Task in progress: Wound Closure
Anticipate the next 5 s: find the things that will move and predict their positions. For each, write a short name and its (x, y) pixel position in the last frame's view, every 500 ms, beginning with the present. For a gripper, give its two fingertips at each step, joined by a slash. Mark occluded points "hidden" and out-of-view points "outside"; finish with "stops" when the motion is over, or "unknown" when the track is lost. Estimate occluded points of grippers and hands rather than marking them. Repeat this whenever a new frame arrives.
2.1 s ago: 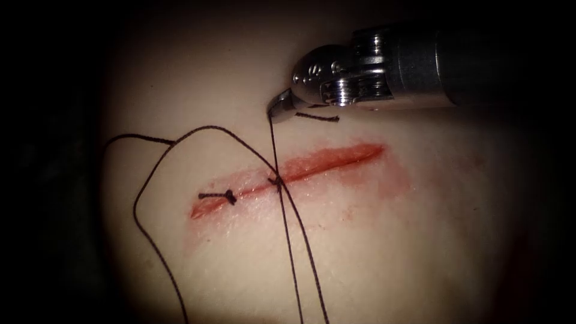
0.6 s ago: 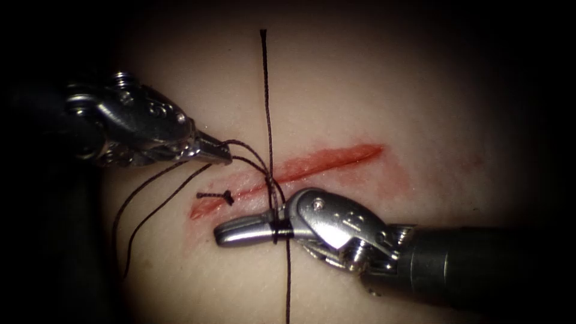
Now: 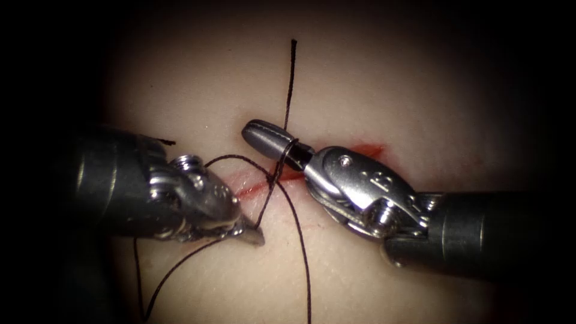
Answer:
long black suture thread: (234, 216) (234, 213) (235, 208) (237, 210) (237, 210) (234, 210) (228, 198) (220, 183) (212, 167) (213, 166) (218, 167)
short frayed suture tail: (288, 101) (284, 97) (288, 101) (304, 114) (305, 112) (299, 115) (291, 138) (283, 166) (275, 194) (267, 250) (272, 264)
left gripper: (264, 238)/(261, 244) (293, 213)/(290, 218) (295, 194)/(291, 201) (303, 204)/(299, 211) (308, 205)/(303, 211) (307, 207)/(303, 213) (278, 155)/(274, 160) (242, 89)/(239, 93) (205, 22)/(203, 27) (204, 6)/(203, 11) (222, 15)/(220, 21)
right gripper: (244, 132)/(248, 124) (258, 121)/(265, 115) (273, 107)/(285, 102) (273, 106)/(298, 99) (275, 108)/(306, 104) (271, 108)/(304, 107) (270, 141)/(295, 139) (269, 183)/(283, 178) (268, 225)/(271, 217) (280, 268)/(275, 260) (290, 271)/(281, 265)

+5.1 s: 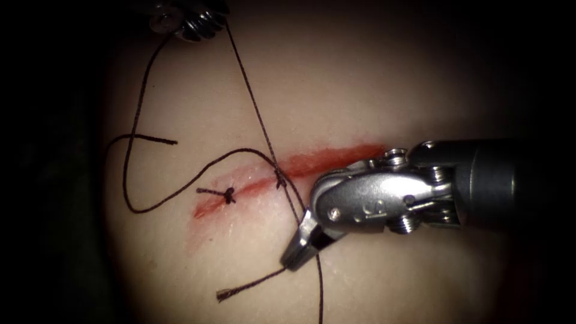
long black suture thread: (219, 167) (212, 168) (213, 170) (217, 178) (220, 187) (218, 181) (217, 176) (218, 168) (218, 177) (224, 224) (207, 230)
short frayed suture tail: (274, 264) (239, 255) (253, 259) (276, 263) (282, 263) (283, 263) (283, 263) (285, 263) stops
left gripper: (226, 18)/(224, 23) (219, 39)/(216, 44) (216, 36)/(213, 40) (196, 46)/(194, 50) (171, 72)/(172, 78) (190, 55)/(193, 62) (214, 38)/(218, 46) (220, 41)/(224, 48) (200, 96)/(202, 103) (145, 230)/(142, 237) (150, 197)/(158, 305)
right gripper: (292, 270)/(283, 264) (251, 267)/(244, 258) (265, 296)/(247, 278) (292, 310)/(274, 260) (287, 239)/(294, 168) (243, 166)/(269, 116) (210, 167)/(238, 120) (193, 162)/(210, 130) (235, 136)/(239, 127) (342, 92)/(347, 83) (348, 114)/(367, 79)

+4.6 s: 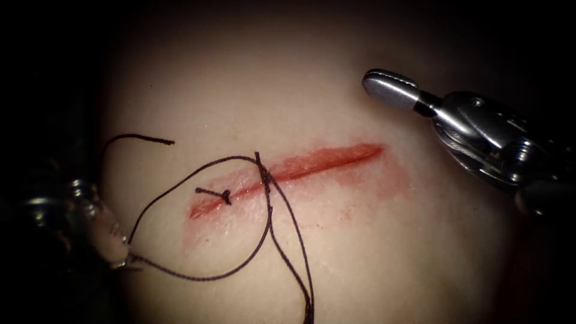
long black suture thread: (225, 234) (203, 229) (213, 234) (218, 238) (198, 224) (193, 194) (195, 179) stops
left gripper: (134, 257)/(130, 264) (154, 182)/(165, 315) (227, 184)/(206, 301) (269, 190)/(221, 291) (176, 236)/(151, 256) (211, 174)/(201, 144) (243, 120)/(237, 75) (253, 111)/(246, 66) (258, 113)/(253, 68) (261, 114)/(256, 69) (262, 114)/(257, 69)
right gripper: (364, 84)/(368, 74) (344, 121)/(366, 80) (333, 137)/(356, 93) (319, 160)/(342, 112) (306, 180)/(330, 129) (295, 188)/(320, 138) (259, 197)/(288, 150) (170, 216)/(206, 177) (125, 231)/(162, 196) (124, 238)/(158, 205) (111, 236)/(143, 202)

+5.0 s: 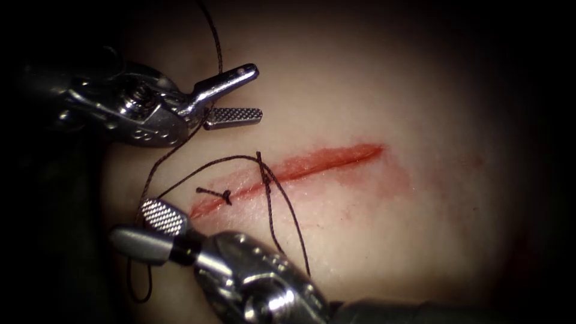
long black suture thread: (198, 180) (196, 185) (195, 190) (197, 190) (209, 195) (223, 215) (232, 224) (242, 233) (245, 230) (237, 208) (227, 194)
short frayed suture tail: (288, 263) (288, 263) (288, 263) (288, 263) (288, 263) (288, 263) (288, 263) (288, 263) (284, 241) (274, 188) (258, 146)
left gripper: (262, 114)/(257, 69) (230, 71)/(229, 47) (198, 28)/(201, 24) (236, 58)/(240, 73) (291, 147)/(296, 171) (256, 170)/(259, 192) (278, 204)/(273, 230) (299, 239)/(286, 267) (305, 236)/(291, 262) (286, 177)/(282, 192) (264, 134)/(264, 144)
right gripper: (111, 236)/(143, 202) (107, 230)/(133, 202) (102, 223)/(123, 203) (109, 228)/(130, 203) (187, 260)/(208, 221) (307, 287)/(314, 246) (362, 279)/(361, 238) (417, 271)/(408, 231) (440, 269)/(428, 227) (416, 275)/(408, 231) (349, 237)/(357, 193)

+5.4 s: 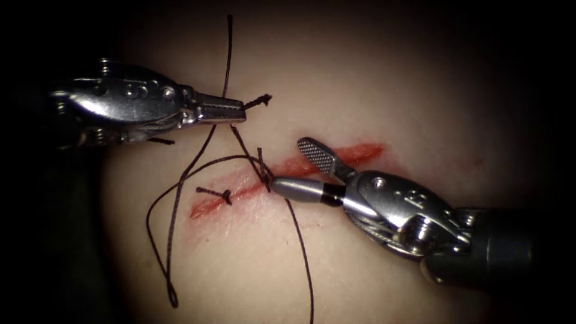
long black suture thread: (218, 187) (222, 189) (225, 195) (225, 196) (225, 198) (226, 201) (224, 209) (222, 217) (221, 210) (221, 200) (215, 193)
short frayed suture tail: (243, 120) (260, 108) (261, 114) (263, 115) (263, 117) (263, 115) (261, 93) (260, 72) (305, 85) (363, 107) (398, 120)
left gripper: (245, 107)/(245, 117) (265, 98)/(265, 109) (265, 104)/(266, 115) (267, 106)/(268, 117) (268, 108)/(269, 119) (267, 106)/(268, 116) (261, 85)/(261, 94) (254, 64)/(255, 72) (231, 70)/(234, 99) (204, 81)/(210, 138) (177, 73)/(189, 138)
right gripper: (271, 184)/(300, 140) (224, 188)/(261, 140) (223, 170)/(257, 126) (203, 173)/(237, 130) (200, 164)/(230, 131) (214, 151)/(238, 128) (291, 121)/(307, 104) (369, 92)/(376, 80) (383, 91)/(392, 76) (380, 97)/(396, 76) (380, 103)/(400, 76)

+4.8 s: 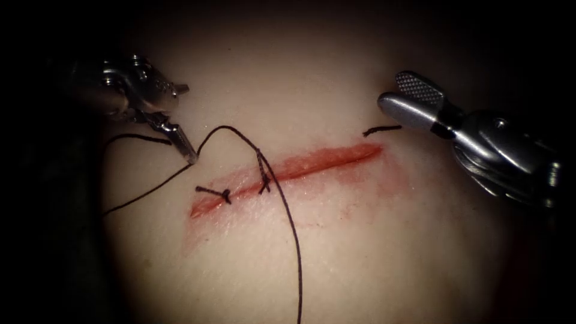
long black suture thread: (220, 193) (207, 193) (207, 193) (207, 193) (207, 193) (207, 193) (212, 144) (199, 144) (188, 144) stops
curved black thread scrap: (136, 140) (134, 128) stops
left gripper: (187, 88)/(195, 162) (163, 50)/(180, 101) (225, 147)/(239, 177) (255, 216)/(269, 250) (294, 273)/(302, 289) (309, 276)/(311, 283) outside outside outside outside outside
right gripper: (379, 101)/(398, 76) (381, 105)/(402, 76) (389, 107)/(410, 78) (388, 110)/(409, 81) (385, 112)/(405, 84) (385, 113)/(405, 85) (375, 139)/(396, 106) (254, 212)/(272, 187) (169, 247)/(190, 225) (155, 246)/(182, 221) (172, 258)/(198, 232)

